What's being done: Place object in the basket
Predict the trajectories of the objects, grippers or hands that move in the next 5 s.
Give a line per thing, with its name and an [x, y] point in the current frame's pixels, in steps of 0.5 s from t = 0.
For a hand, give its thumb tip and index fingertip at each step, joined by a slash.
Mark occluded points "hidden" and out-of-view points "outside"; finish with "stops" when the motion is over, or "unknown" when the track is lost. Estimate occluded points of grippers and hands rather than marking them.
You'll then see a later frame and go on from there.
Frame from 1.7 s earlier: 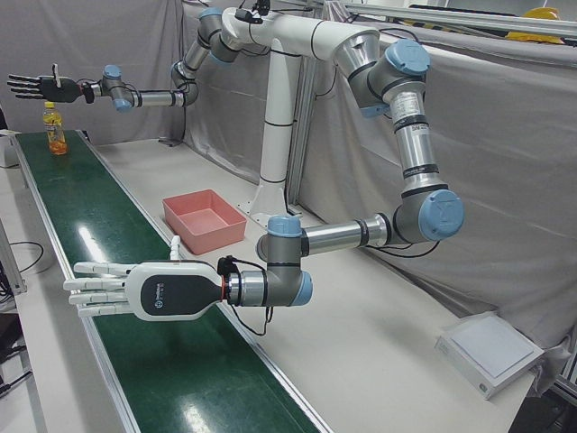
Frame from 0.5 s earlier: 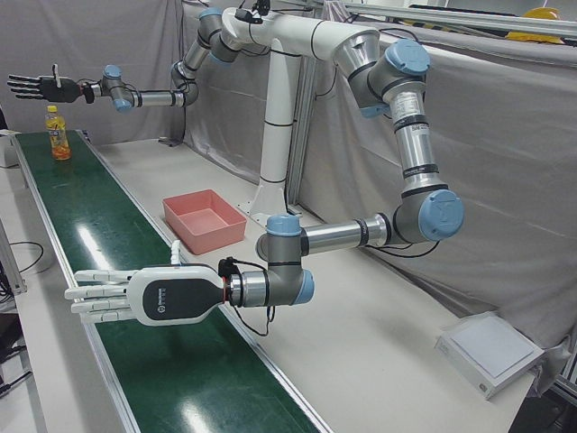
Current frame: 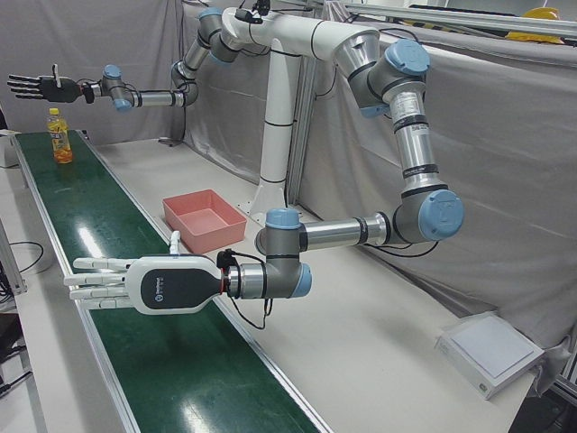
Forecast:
orange drink bottle with yellow cap: [59, 137] [61, 139] [62, 142] [64, 144] [66, 147] [68, 149] [70, 152] [72, 155] [74, 158] [76, 161] [78, 164]

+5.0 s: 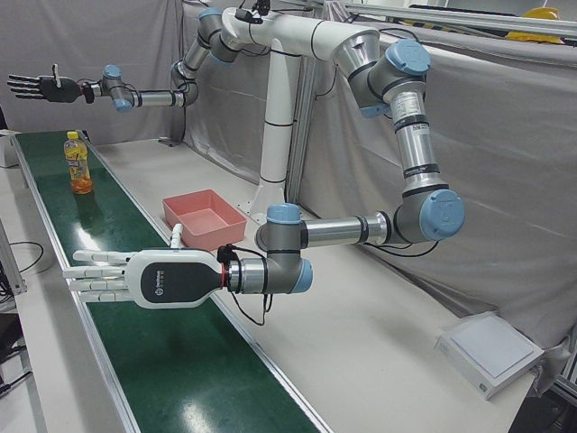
orange drink bottle with yellow cap: [78, 164] [79, 166] [81, 169] [84, 173] [86, 177] [90, 182] [93, 186] [96, 191] [98, 195] [101, 199] [104, 204]
right robot hand: [179, 226]/[74, 255] [179, 226]/[74, 255] [179, 225]/[74, 255] [179, 225]/[74, 254] [179, 224]/[75, 253] [176, 226]/[73, 255] [172, 226]/[71, 255] [161, 213]/[66, 237] [150, 200]/[62, 219] [150, 192]/[64, 205] [151, 184]/[67, 192]

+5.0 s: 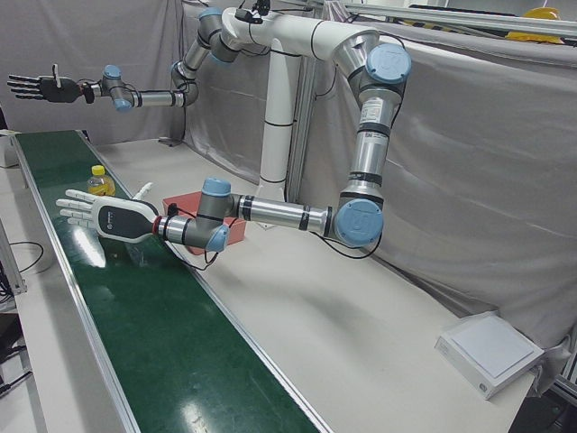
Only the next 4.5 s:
orange drink bottle with yellow cap: [104, 204] [108, 205] [115, 199] [127, 175] [139, 162] [150, 157] [161, 151] [179, 180] [190, 197] [199, 205]
right robot hand: [151, 184]/[67, 192] [147, 186]/[83, 192] [145, 182]/[98, 186] [147, 164]/[113, 164] [154, 153]/[128, 152] [164, 148]/[142, 148] [175, 143]/[155, 143] [194, 167]/[170, 170] [211, 173]/[180, 174] [227, 170]/[187, 165]

